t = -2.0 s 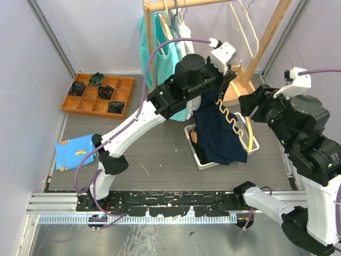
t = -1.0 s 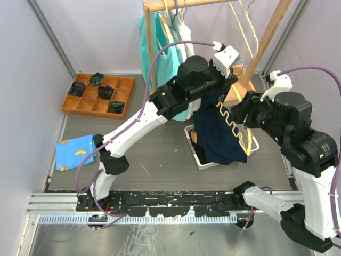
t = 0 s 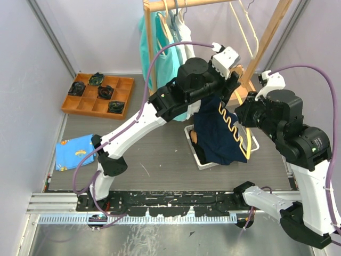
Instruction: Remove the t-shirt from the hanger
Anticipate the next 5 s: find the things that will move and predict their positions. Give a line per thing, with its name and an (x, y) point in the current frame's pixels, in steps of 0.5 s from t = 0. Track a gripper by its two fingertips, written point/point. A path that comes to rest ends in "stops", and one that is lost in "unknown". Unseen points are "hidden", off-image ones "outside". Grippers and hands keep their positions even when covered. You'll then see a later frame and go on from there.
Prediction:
navy t-shirt: (218, 131) (219, 127) (220, 129) (219, 126) (218, 124) (217, 126) (219, 129) (220, 134) (219, 138) stops
yellow wavy hanger: (237, 114) (239, 115) (244, 117) (246, 117) (249, 115) (261, 108) (266, 99) (262, 94) (265, 92) (266, 89) (264, 88)
robot's left gripper: (231, 74)/(242, 83) (219, 79)/(230, 88) (229, 90)/(234, 94) (227, 90)/(227, 90) (207, 65)/(207, 65) (208, 73)/(208, 73) (234, 89)/(234, 89) (235, 129)/(235, 129) (229, 147)/(229, 147) (227, 153)/(227, 153) (224, 152)/(227, 154)
robot's right gripper: (237, 109)/(240, 109) (240, 108)/(243, 108) (244, 110)/(247, 110) (247, 111)/(250, 111) (252, 114)/(255, 114) (271, 112)/(274, 112) (273, 100)/(276, 100) (269, 97)/(272, 97) (273, 95)/(276, 95) (275, 92)/(278, 93) (273, 92)/(277, 92)

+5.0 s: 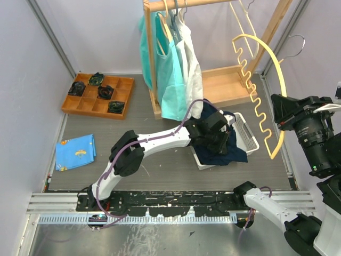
yellow wavy hanger: (264, 88) (259, 89) (246, 67) (240, 68) (239, 73) (238, 78) (238, 78) (237, 78) (237, 78) (238, 78) (240, 78)
robot's left gripper: (224, 152)/(228, 154) (233, 135)/(244, 144) (209, 115)/(224, 126) (192, 112)/(209, 123) (193, 102)/(212, 113) (204, 82)/(224, 94) (216, 85)/(235, 97) (218, 82)/(237, 95) (220, 85)/(238, 96) (222, 84)/(240, 95) (225, 84)/(243, 94)
robot's right gripper: (273, 92)/(276, 92) (267, 91)/(270, 91) (261, 87)/(264, 87) (256, 82)/(259, 82) (258, 82)/(261, 83) (256, 87)/(259, 88) (252, 89)/(255, 89) (249, 87)/(252, 88) (247, 91)/(249, 91) (246, 90)/(248, 90) (244, 90)/(246, 90)

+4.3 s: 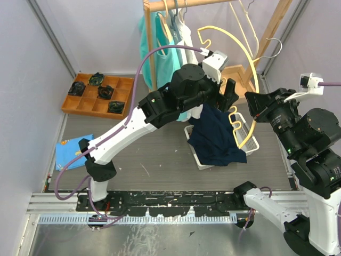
yellow wavy hanger: (237, 78) (239, 78) (241, 78) (242, 78) (238, 77) (235, 75) (234, 71) (225, 52) (224, 42) (227, 36) (230, 34)
robot's left gripper: (221, 84)/(239, 96) (224, 83)/(242, 94) (227, 83)/(245, 94) (224, 83)/(242, 93) (211, 78)/(230, 87) (213, 78)/(232, 88) (199, 76)/(218, 85) (171, 70)/(191, 79) (156, 74)/(177, 82) (153, 72)/(174, 81) (151, 71)/(173, 80)
robot's right gripper: (246, 91)/(248, 91) (245, 89)/(248, 90) (243, 89)/(245, 90) (245, 88)/(247, 89) (241, 83)/(244, 83) (243, 84)/(245, 84) (242, 78)/(245, 78) (229, 58)/(232, 58) (231, 35)/(234, 35) (233, 32)/(236, 32) (231, 35)/(234, 35)

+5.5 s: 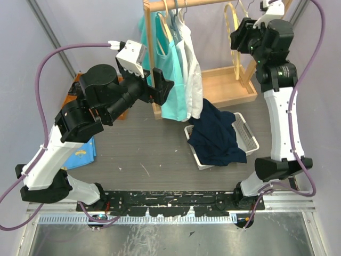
yellow wavy hanger: (233, 35) (224, 33) (227, 33) (228, 33) (231, 33) (233, 33) (236, 33) (228, 33) (230, 33) stops
white t-shirt: (191, 66) (191, 66) (191, 66) (191, 66) (192, 66) (193, 65) (194, 64) (199, 61) (209, 72) (222, 83) (242, 80)
pale wooden hanger with metal hook: (184, 28) (184, 28) (184, 28) (184, 28) (185, 28) (187, 28) (188, 27) (199, 25) (213, 37) (229, 49) (257, 44)
robot's left gripper: (151, 71)/(174, 80) (149, 77)/(172, 84) (148, 80)/(171, 87) (144, 82)/(166, 89) (144, 83)/(166, 89) (144, 83)/(166, 89) (144, 82)/(167, 89) (151, 77)/(174, 84) (159, 68)/(183, 76) (178, 60)/(201, 67) (188, 55)/(211, 63)
robot's right gripper: (232, 33)/(245, 34) (230, 34)/(242, 34) (191, 48)/(201, 47) (192, 48)/(202, 48) (186, 51)/(196, 51) (192, 51)/(194, 51) (193, 49)/(195, 49) (204, 43)/(206, 43) (215, 54)/(217, 54) (240, 74)/(243, 74) (275, 76)/(278, 75)

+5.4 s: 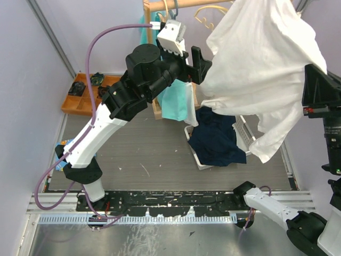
white t-shirt: (262, 68) (278, 65) (266, 81) (240, 108) (238, 113) (235, 116) (235, 115) (234, 113) (233, 111) (233, 110) (235, 108)
pale wooden hanger with metal hook: (288, 21) hidden hidden (248, 73) (247, 81) (245, 85) (244, 85) (243, 84) (241, 83) (241, 81) (243, 74)
robot's left gripper: (189, 54)/(212, 61) (190, 54)/(212, 61) (190, 54)/(212, 61) (194, 54)/(215, 61) (203, 55)/(224, 62) (210, 62)/(229, 68) (218, 72)/(236, 77) (219, 71)/(237, 77) (226, 72)/(239, 76) (234, 74)/(234, 74) (241, 81)/(241, 81)
robot's right gripper: (309, 59)/(312, 59) (334, 48)/(338, 47) (295, 74)/(298, 73) (267, 97)/(269, 97) (267, 105)/(269, 105) (262, 110)/(265, 109) (262, 111)/(265, 110) (260, 113)/(263, 113) (259, 114)/(262, 113) (260, 113)/(262, 112) (261, 103)/(263, 102)

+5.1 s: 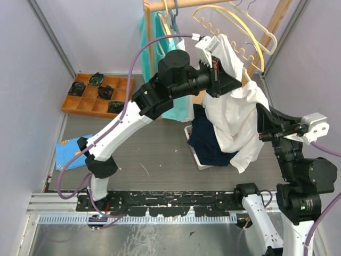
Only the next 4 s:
white t-shirt: (235, 107) (234, 104) (232, 104) (231, 111) (230, 111) (229, 111) (228, 112) (227, 111) (225, 109)
pale wooden hanger with metal hook: (244, 72) (243, 70) (240, 72) (234, 76) (233, 77) (233, 77) (232, 78) (229, 77) (225, 75)
robot's left gripper: (243, 84)/(243, 84) (233, 90)/(244, 97) (220, 61)/(237, 79) (234, 61)/(250, 82) (236, 62)/(246, 74) (240, 65)/(245, 70) (242, 67)/(242, 67) (236, 67)/(236, 67) (234, 65)/(234, 65)
robot's right gripper: (260, 100)/(262, 99) (259, 94)/(261, 93) (254, 97)/(256, 96) (251, 99)/(253, 99) (250, 100)/(253, 99) (250, 102)/(253, 101) (251, 103)/(253, 102) (245, 97)/(247, 97) (245, 97)/(247, 97)

